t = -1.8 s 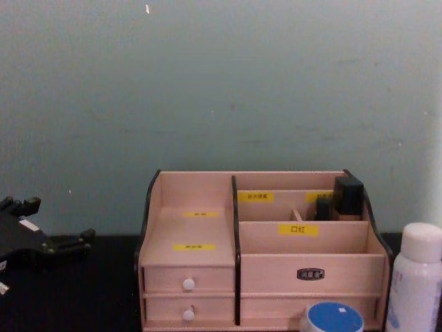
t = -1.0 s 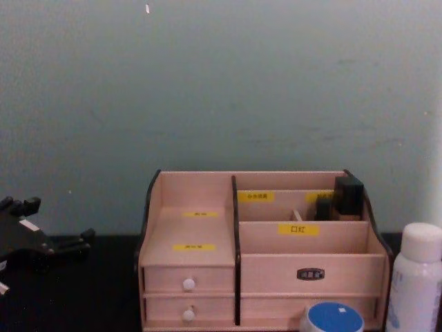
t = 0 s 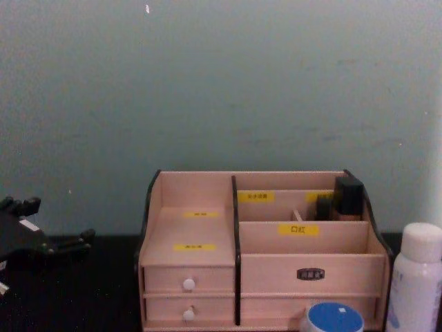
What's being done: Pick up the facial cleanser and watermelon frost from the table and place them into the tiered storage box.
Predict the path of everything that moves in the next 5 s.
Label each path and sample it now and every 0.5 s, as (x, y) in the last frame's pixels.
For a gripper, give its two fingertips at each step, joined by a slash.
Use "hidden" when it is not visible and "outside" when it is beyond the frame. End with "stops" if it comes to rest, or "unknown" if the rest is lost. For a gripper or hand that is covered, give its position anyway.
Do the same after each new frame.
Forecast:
white spray bottle: (415, 293) (415, 293) (415, 293) (415, 293) (415, 293) (416, 292) (419, 284) (421, 277) (405, 225) (356, 176) (326, 165)
robot's right gripper: (432, 240)/outside outside outside (424, 306)/outside (393, 293)/(440, 267) (390, 292)/(437, 266) (398, 286)/(428, 270) (406, 274)/(434, 258) (394, 208)/(419, 193) (339, 163)/(364, 152) (296, 144)/(320, 135)

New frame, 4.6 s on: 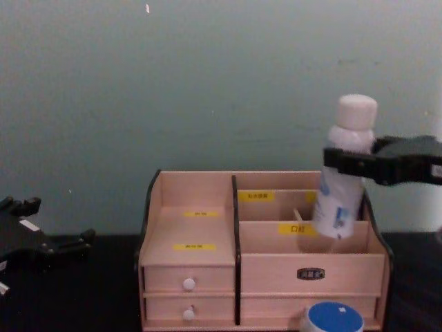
white spray bottle: (345, 167) (322, 164) (299, 161) (279, 163) (278, 188) (278, 201) stops
robot's right gripper: (327, 153)/(352, 142) (290, 144)/(314, 136) (274, 139)/(298, 132) (265, 154)/(289, 146) (264, 180)/(287, 171) (264, 194)/(287, 185) (265, 195)/(288, 186) (258, 199)/(296, 184) (258, 185)/(297, 170) (281, 189)/(321, 170) (315, 261)/(353, 227)

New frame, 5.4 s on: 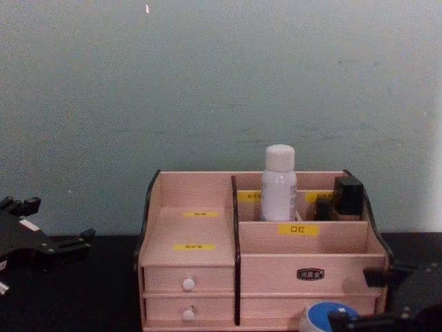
clear jar with blue lid: (331, 331) (331, 331) (331, 331) (331, 331) (331, 331) (331, 331) (332, 331) (327, 305) (302, 246) (264, 198) (229, 182)
robot's right gripper: (335, 321)/(368, 277) outside/(364, 300) outside/(355, 300) outside/(347, 301) outside/(345, 301) outside/(342, 303) (314, 331)/(340, 305) (311, 300)/(336, 276) (286, 228)/(311, 208) (245, 178)/(272, 161) (208, 168)/(236, 154)

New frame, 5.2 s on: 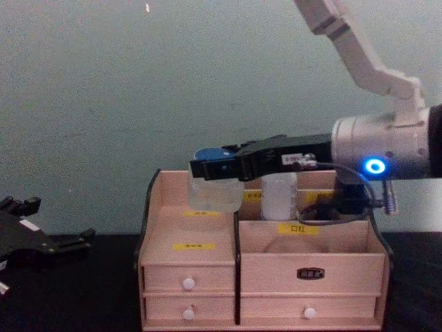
clear jar with blue lid: (215, 181) (204, 195) (202, 211) (201, 217) stops
robot's right gripper: (196, 169)/(224, 155) (184, 185)/(212, 172) (183, 202)/(210, 188) (184, 203)/(211, 189) (179, 205)/(217, 186) (180, 205)/(218, 186) (184, 181)/(223, 163) (225, 141)/(267, 127) (293, 132)/(337, 120) (366, 180)/(417, 165) (418, 222)/outside

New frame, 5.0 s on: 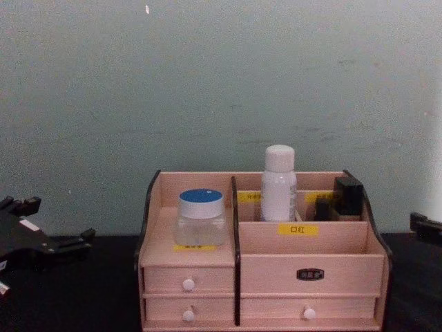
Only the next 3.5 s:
robot's right gripper: (418, 222)/outside (415, 254)/outside stops

